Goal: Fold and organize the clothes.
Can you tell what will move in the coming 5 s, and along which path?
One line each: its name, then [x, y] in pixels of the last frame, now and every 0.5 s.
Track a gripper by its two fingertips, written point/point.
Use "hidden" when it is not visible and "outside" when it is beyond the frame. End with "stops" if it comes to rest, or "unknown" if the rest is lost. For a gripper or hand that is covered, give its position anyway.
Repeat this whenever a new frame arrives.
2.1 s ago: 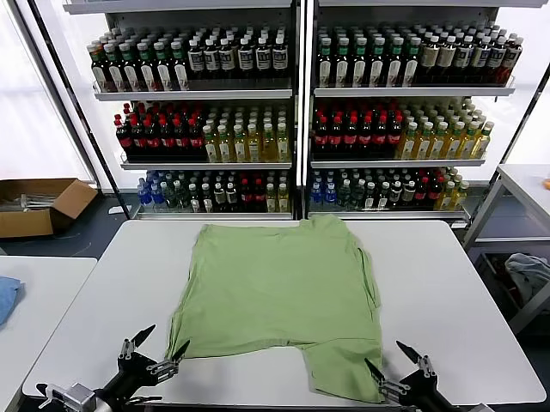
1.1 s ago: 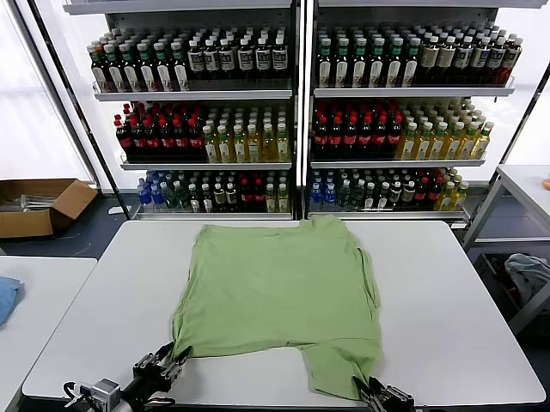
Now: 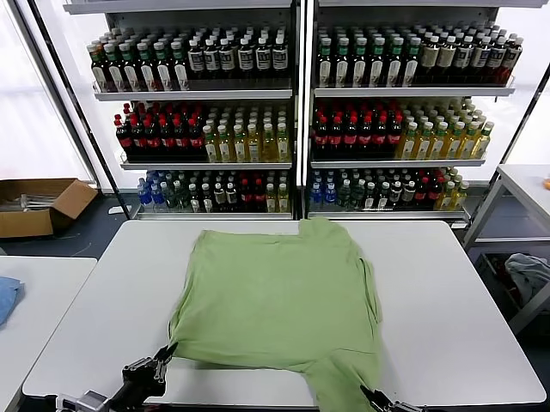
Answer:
green polo shirt: [283, 307] [282, 296] [288, 276] [287, 273] [287, 273] [287, 273] [287, 273] [288, 280] [286, 300] [285, 321] [283, 328]
robot's left gripper: [172, 342]/[174, 342] [179, 320]/[181, 321] [194, 287]/[196, 287] [197, 273]/[202, 274] [173, 277]/[196, 281] [176, 296]/[206, 301] [186, 303]/[199, 306] [189, 309]/[191, 310] [186, 330]/[188, 330] [180, 367]/[183, 368] [149, 364]/[166, 367]
robot's right gripper: [365, 379]/[363, 380] [375, 316]/[373, 317] [371, 274]/[369, 275] [365, 268]/[353, 270] [389, 284]/[360, 291] [381, 313]/[359, 317] [370, 319]/[366, 320] [372, 327]/[370, 328] [378, 355]/[375, 356] [382, 380]/[379, 381] [415, 341]/[392, 347]

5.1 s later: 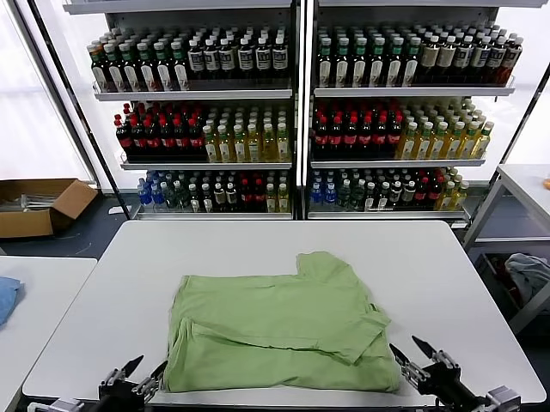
green polo shirt: [283, 330] [283, 330] [283, 330] [283, 330] [283, 330] [283, 330] [283, 330] [282, 332] [281, 335] [283, 349] [284, 358]
robot's left gripper: [142, 358]/[164, 363] [136, 315]/[170, 323] [157, 286]/[185, 292] [164, 276]/[190, 280] [175, 279]/[193, 282] [189, 287]/[191, 288] [189, 285]/[191, 285] [184, 268]/[186, 268] [177, 275]/[179, 275] [174, 316]/[175, 317] [157, 331]/[169, 334]
robot's right gripper: [418, 331]/[391, 338] [393, 279]/[364, 286] [366, 261]/[342, 267] [353, 263]/[330, 269] [339, 265]/[328, 268] [332, 266]/[331, 267] [335, 260]/[334, 260] [338, 264]/[336, 264] [352, 287]/[350, 288] [365, 336]/[363, 337] [390, 336]/[375, 341]

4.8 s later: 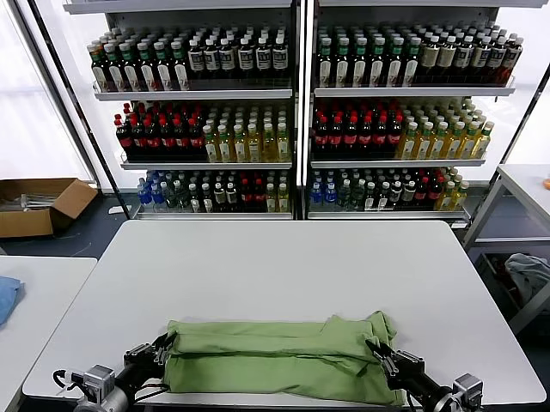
green polo shirt: [284, 358] [284, 358] [284, 358] [272, 356] [252, 353] [233, 350] [213, 347] [193, 344] [184, 343] [188, 344] [189, 345]
robot's left gripper: [169, 333]/[173, 334] [139, 322]/[165, 325] [142, 348]/[180, 346] [167, 352]/[188, 350] [182, 355]/[185, 355] [127, 327]/[129, 327] [46, 287]/[49, 287] [126, 285]/[128, 285] [190, 319]/[193, 320] [216, 333]/[233, 335] [190, 322]/[227, 327]
robot's right gripper: [375, 344]/[369, 347] [429, 311]/[400, 318] [458, 311]/[422, 316] [471, 310]/[433, 314] [472, 302]/[434, 306] [464, 291]/[427, 296] [462, 290]/[425, 295] [461, 291]/[424, 296] [456, 292]/[419, 297] [450, 293]/[413, 299] [448, 294]/[411, 300]

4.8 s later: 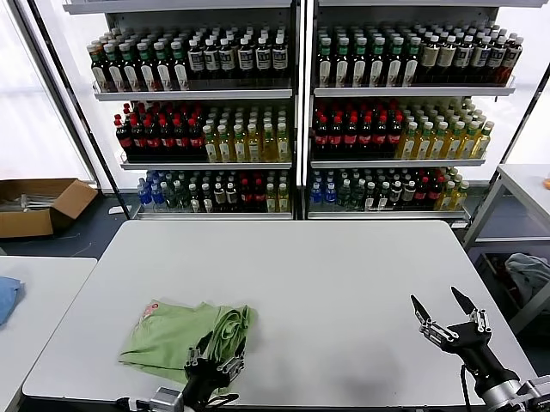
green polo shirt: [188, 344] [190, 345] [196, 350] [202, 354] [206, 357] [205, 357] [205, 357] [205, 357] [205, 357] [211, 358] [196, 350]
robot's left gripper: [211, 333]/[241, 338] [162, 306]/[199, 307] [180, 323]/[214, 322] [195, 337]/[229, 337] [205, 335]/[241, 335] [215, 341]/[250, 343] [201, 330]/[237, 332] [145, 322]/[181, 319] [145, 339]/[178, 335] [163, 346]/[182, 343] [170, 339]/[173, 338]

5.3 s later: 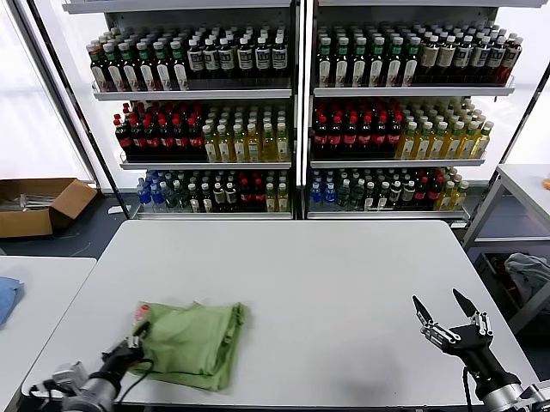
green polo shirt: [185, 344] [65, 321] [71, 314] [151, 317] [220, 319] [247, 316] [248, 316] [251, 320] [279, 327] [302, 329] [302, 329]
robot's left gripper: [144, 325]/[147, 324] [15, 302]/[19, 301] [33, 280]/[37, 280] [189, 304]/[192, 304] [262, 296]/[265, 295] [249, 286]/[265, 279] [217, 290]/[242, 279] [206, 290]/[232, 278] [206, 291]/[232, 279] [207, 292]/[234, 282] [205, 296]/[233, 286]
robot's right gripper: [452, 296]/[415, 301] [446, 293]/[410, 297] [440, 297]/[404, 300] [455, 299]/[417, 302] [439, 306]/[403, 310] [374, 314]/[344, 319] [306, 318]/[279, 321] [290, 323]/[277, 326] [329, 328]/[327, 329] [366, 316]/[349, 323] [348, 314]/[318, 325]

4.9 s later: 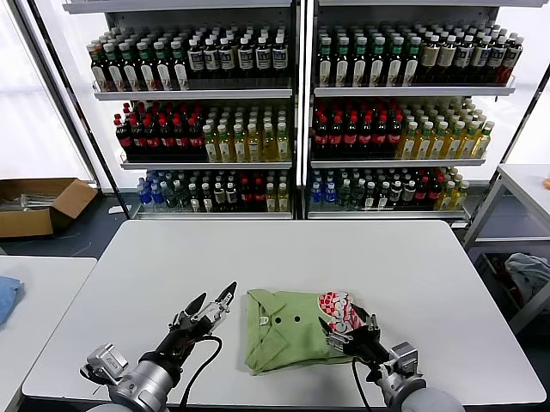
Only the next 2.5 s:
robot's left gripper: [206, 295]/[234, 285] [206, 297]/[234, 288] [203, 299]/[232, 289] [190, 290]/[222, 284] [152, 271]/[189, 273] [131, 265]/[168, 270]
robot's right gripper: [350, 311]/[320, 322] [345, 323]/[314, 334] [324, 306]/[293, 317] [321, 301]/[291, 313] [378, 280]/[343, 288] [433, 288]/[396, 294]

